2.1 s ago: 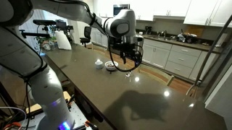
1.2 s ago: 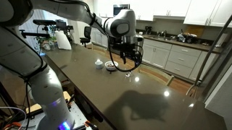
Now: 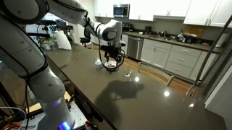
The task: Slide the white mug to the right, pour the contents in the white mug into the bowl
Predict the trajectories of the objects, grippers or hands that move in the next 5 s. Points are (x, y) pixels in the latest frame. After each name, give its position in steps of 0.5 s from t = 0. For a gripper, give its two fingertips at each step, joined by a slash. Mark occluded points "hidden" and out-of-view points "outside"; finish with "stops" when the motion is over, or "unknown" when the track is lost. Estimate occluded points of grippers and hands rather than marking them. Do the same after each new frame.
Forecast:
gripper: (117, 66)/(108, 63) (107, 63)/(99, 60) (100, 62)/(92, 60) (97, 61)/(89, 60) (97, 59)/(89, 59) (97, 59)/(90, 59) (99, 59)/(92, 58) (98, 59)/(91, 59) (97, 61)/(90, 61) (101, 60)/(94, 61) (103, 63)/(96, 63)

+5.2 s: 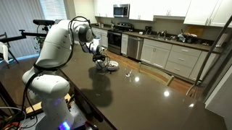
white mug: (99, 65) (99, 66) (100, 66) (100, 67) (100, 69) (99, 71) (99, 73) (101, 75) (104, 77) stops
gripper: (103, 63)/(96, 64) (103, 64)/(96, 64) (104, 64)/(97, 64) (104, 65)/(97, 65) (103, 66)/(97, 66) (102, 67)/(96, 67) (102, 69)/(96, 69) (105, 71)/(99, 71) (109, 71)/(104, 71) (113, 73)/(108, 72) (114, 73)/(109, 72)

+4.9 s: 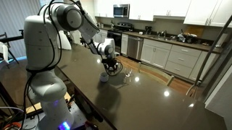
white mug: (104, 77) (104, 77) (104, 77) (104, 77) (104, 78) (104, 78) (105, 79) (106, 79) (108, 80) stops
gripper: (114, 73)/(109, 73) (111, 68)/(104, 67) (106, 68)/(98, 66) (104, 72)/(97, 69) (103, 73)/(96, 70) (106, 75)/(98, 73) (108, 76)/(101, 74) (111, 77)/(103, 75) (114, 80)/(106, 77) (114, 81)/(107, 77) (115, 79)/(109, 75)

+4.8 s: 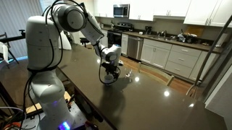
gripper: (114, 81)/(108, 76) (118, 77)/(112, 73) (122, 74)/(115, 72) (120, 75)/(114, 73) (121, 76)/(117, 73) (120, 81)/(119, 77) (117, 81)/(117, 76) (113, 83)/(116, 79) (113, 81)/(118, 78) (113, 80)/(118, 77) (111, 80)/(116, 78)

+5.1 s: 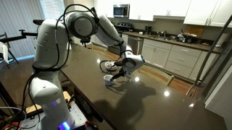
gripper: (111, 80)/(116, 78) (110, 80)/(116, 78) (109, 81)/(114, 78) (106, 82)/(111, 78) (106, 81)/(112, 78) (106, 82)/(112, 78) (107, 83)/(113, 80) (108, 83)/(114, 80) (110, 82)/(113, 81) (110, 81)/(112, 81) (109, 81)/(114, 79)

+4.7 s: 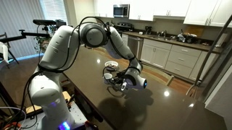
gripper: (109, 81)/(112, 80) (109, 81)/(115, 79) (109, 82)/(114, 79) (110, 81)/(113, 80) (111, 80)/(112, 79) (110, 80)/(111, 79) (111, 79)/(112, 78) (111, 78)/(112, 77) (112, 76)/(113, 76) stops

